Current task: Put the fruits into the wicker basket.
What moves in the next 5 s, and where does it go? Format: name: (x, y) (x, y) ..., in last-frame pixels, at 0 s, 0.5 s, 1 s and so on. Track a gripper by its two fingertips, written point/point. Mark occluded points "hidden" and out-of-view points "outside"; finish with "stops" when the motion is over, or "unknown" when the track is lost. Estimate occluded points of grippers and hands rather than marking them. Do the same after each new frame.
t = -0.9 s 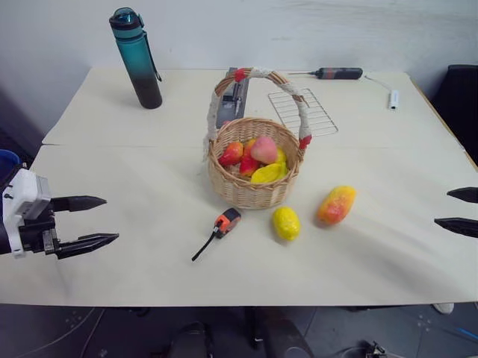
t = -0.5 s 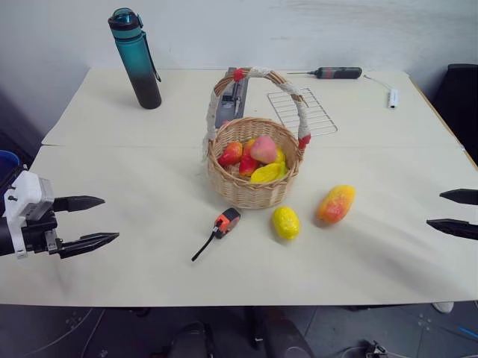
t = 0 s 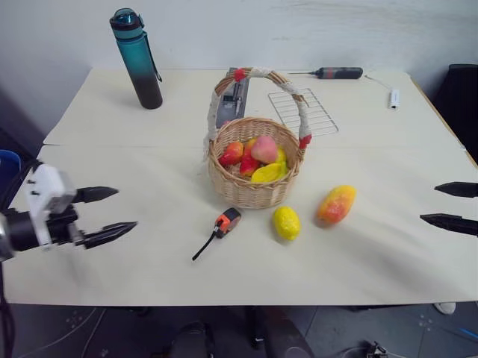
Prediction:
orange and black tape measure: (227, 222) (227, 222) (226, 216) (189, 214) (97, 206) (104, 219) (98, 240) (91, 251) stops
yellow lemon: (286, 223) (286, 223) (286, 223) (287, 223) (289, 224) (290, 226) (289, 225) (286, 223) (286, 225) (273, 202) (246, 140)
left gripper: (119, 191)/(138, 223) (206, 207)/(227, 233) (218, 207)/(231, 227) (185, 207)/(198, 224) (99, 197)/(115, 213) (132, 186)/(150, 215) (170, 197)/(178, 238) (193, 212)/(190, 260) (200, 214)/(193, 264) (201, 203)/(198, 251) (202, 181)/(206, 227)
right gripper: (434, 188)/(420, 216) (341, 213)/(344, 263) (323, 212)/(327, 262) (313, 205)/(317, 255) (303, 189)/(302, 233) (318, 203)/(308, 241) (340, 220)/(324, 253) (325, 224)/(306, 253) (297, 220)/(278, 243) (277, 195)/(260, 214) (249, 133)/(232, 155)

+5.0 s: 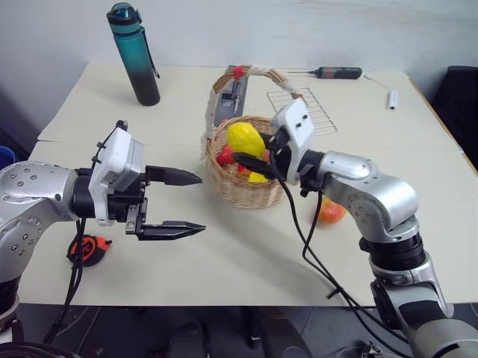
yellow lemon: (246, 140) (230, 163) (229, 165) (229, 165) (225, 165) (222, 166) (225, 164) (230, 162) (225, 161) (228, 161) (235, 162)
yellow-red mango: (336, 204) (338, 206) (333, 204) (331, 200) (326, 199) (318, 187) (260, 146) (248, 151) (241, 155) (245, 154) (253, 154)
wicker basket: (254, 151) (257, 151) (255, 153) (254, 153) (250, 152) (248, 152) (251, 150) (258, 148) (251, 148) (258, 148) (269, 149)
left gripper: (202, 181)/(206, 227) (205, 173)/(210, 218) (213, 172)/(213, 216) (219, 172)/(220, 217) (219, 172)/(221, 217) (207, 163)/(212, 206) (201, 154)/(208, 198) (200, 152)/(209, 196) (205, 145)/(213, 189) (208, 139)/(217, 182) (210, 133)/(220, 175)
right gripper: (249, 133)/(232, 155) (292, 159)/(272, 186) (391, 208)/(376, 227) (351, 204)/(343, 205) (327, 201)/(320, 194) (317, 181)/(306, 187) (264, 134)/(247, 150) (268, 125)/(248, 156) (319, 121)/(290, 144) (323, 127)/(302, 139) (314, 136)/(305, 139)

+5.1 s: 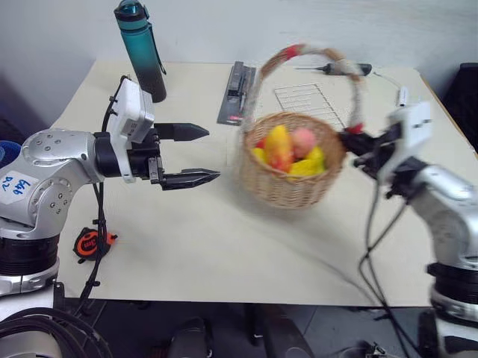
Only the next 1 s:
yellow lemon: (259, 158) (367, 160) (376, 163)
yellow-red mango: (279, 150) (389, 156) (399, 168)
wicker basket: (297, 145) (406, 155) (413, 166)
left gripper: (210, 133)/(220, 173) (218, 140)/(226, 181) (222, 134)/(229, 175)
right gripper: (346, 132)/(338, 135) (465, 147)/(457, 151) (475, 187)/(468, 192)

